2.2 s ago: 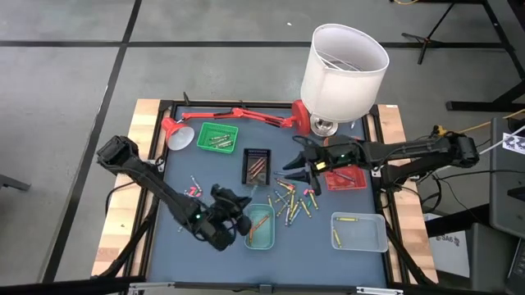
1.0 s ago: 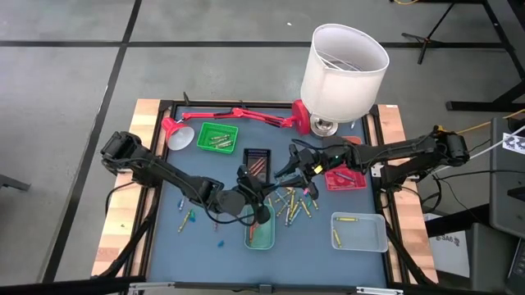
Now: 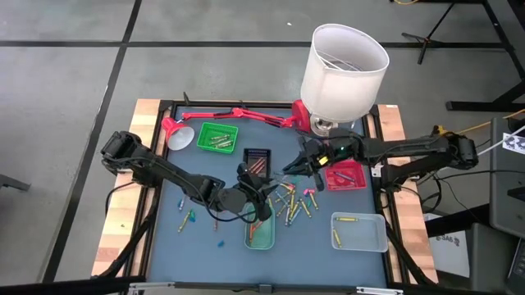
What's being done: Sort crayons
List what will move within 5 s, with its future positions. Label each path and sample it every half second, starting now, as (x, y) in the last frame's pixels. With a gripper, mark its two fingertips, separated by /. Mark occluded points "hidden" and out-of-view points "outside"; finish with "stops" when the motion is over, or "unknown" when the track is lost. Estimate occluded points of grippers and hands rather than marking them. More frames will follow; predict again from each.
robot's left gripper: (275, 179)/(278, 185) (275, 180)/(278, 188) (274, 186)/(277, 193) (250, 218)/(253, 224) (219, 226)/(225, 230) (215, 221)/(221, 225) (213, 223)/(219, 226) (215, 224)/(217, 225) (216, 224)/(216, 224) (217, 224)/(217, 225) (236, 213)/(236, 213)
robot's right gripper: (284, 171)/(284, 171) (317, 151)/(317, 150) (339, 146)/(340, 144) (339, 146)/(341, 142) (339, 147)/(341, 141) (338, 149)/(340, 143) (337, 152)/(339, 146) (336, 153)/(338, 147) (334, 163)/(335, 157) (317, 168)/(318, 163) (311, 165)/(312, 159)

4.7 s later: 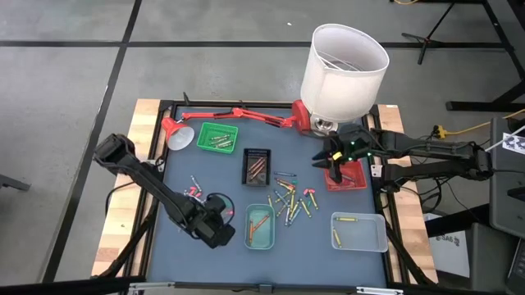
robot's left gripper: (220, 223)/(220, 223) (246, 201)/(246, 202) (253, 177)/(253, 177) (253, 170)/(253, 170) (251, 167)/(255, 172) (251, 168)/(255, 172) (240, 178)/(243, 182) (217, 199)/(219, 203) (212, 209)/(214, 213) stops
robot's right gripper: (313, 165)/(313, 160) (309, 166)/(310, 160) (298, 173)/(298, 168) (289, 175)/(290, 170) (287, 178)/(288, 173) (288, 178)/(289, 173) (289, 175)/(289, 175) (289, 176)/(289, 175) (293, 176)/(293, 176) (310, 190)/(310, 190) (335, 182)/(335, 181)

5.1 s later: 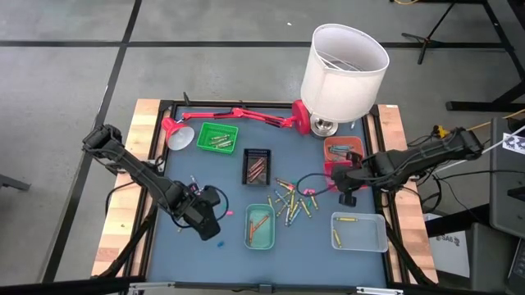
yellow crayon: (185, 221) hidden hidden hidden hidden hidden hidden (213, 214) (239, 197) (253, 194) (258, 192)
robot's left gripper: (211, 211)/(213, 216) (197, 223)/(199, 227) (182, 228)/(185, 232) (181, 229)/(184, 232) (181, 229)/(184, 232) (181, 228)/(182, 229) (184, 234)/(185, 234) (213, 218)/(213, 218) (239, 199)/(239, 199) (255, 198)/(255, 199) (258, 195)/(259, 195)
robot's right gripper: (338, 182)/(338, 181) (346, 182)/(346, 182) (347, 183)/(347, 182) (346, 185)/(348, 178) (345, 185)/(347, 178) (345, 186)/(347, 179) (314, 195)/(315, 188) (290, 188)/(290, 180) (268, 194)/(268, 186) (257, 196)/(257, 188) (255, 196)/(255, 189)

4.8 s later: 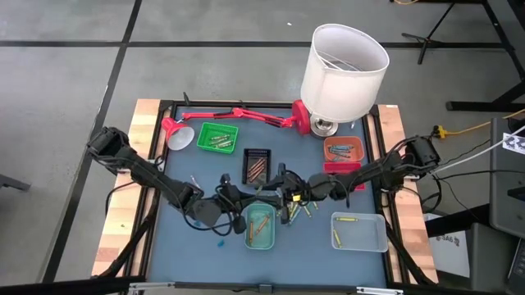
yellow crayon: (258, 193) (259, 192) (261, 192) (286, 195) (310, 197) hidden hidden (345, 240) stops
robot's right gripper: (255, 197)/(255, 188) (255, 193)/(255, 191) (256, 195)/(256, 194) (282, 207)/(282, 205) (332, 233)/(332, 232) (351, 228)/(351, 226) (353, 227)/(354, 221) (353, 228)/(354, 221) (331, 222)/(332, 215) (307, 193)/(310, 187) (297, 190)/(300, 183)

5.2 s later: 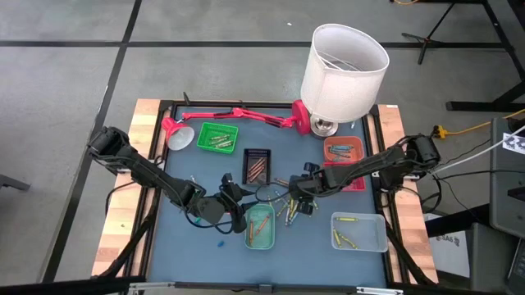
yellow crayon: (285, 186) (285, 186) (285, 186) (286, 187) (287, 191) (298, 201) (323, 217) (337, 224) hidden hidden hidden
robot's left gripper: (256, 194)/(259, 201) (256, 194)/(259, 201) (256, 194)/(259, 201) (256, 194)/(259, 201) (256, 194)/(259, 201) (257, 194)/(259, 201) (257, 194)/(259, 201) (257, 194)/(259, 202) (239, 176)/(242, 183) (203, 175)/(209, 178) (189, 182)/(195, 183)
robot's right gripper: (298, 193)/(300, 187) (297, 196)/(297, 190) (296, 195)/(297, 189) (295, 193)/(295, 191) (295, 194)/(295, 194) (308, 198)/(308, 197) (336, 222)/(336, 222) (358, 227)/(358, 226) (366, 226)/(366, 226) stops

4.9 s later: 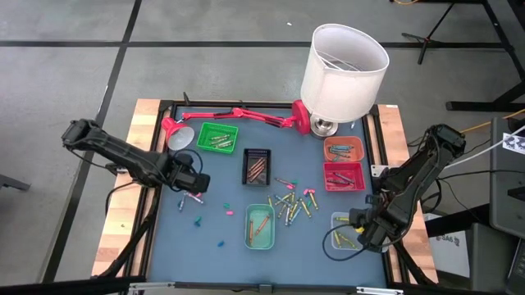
robot's left gripper: (190, 181)/(196, 182) (191, 186)/(198, 186) (194, 185)/(200, 184) (195, 184)/(197, 184) (198, 184)/(198, 184) (217, 187)/(217, 187) (233, 165)/(233, 165) (227, 138)/(228, 139) (221, 131)/(223, 132) stops
robot's right gripper: (365, 230)/(365, 224) (364, 231)/(365, 225) (362, 233)/(363, 228) (360, 234)/(360, 229) (348, 233)/(348, 228) (329, 227)/(328, 221) (304, 207)/(305, 202) (300, 196)/(301, 192) (290, 187)/(291, 182) (283, 180)/(284, 175) (282, 183)/(283, 179)

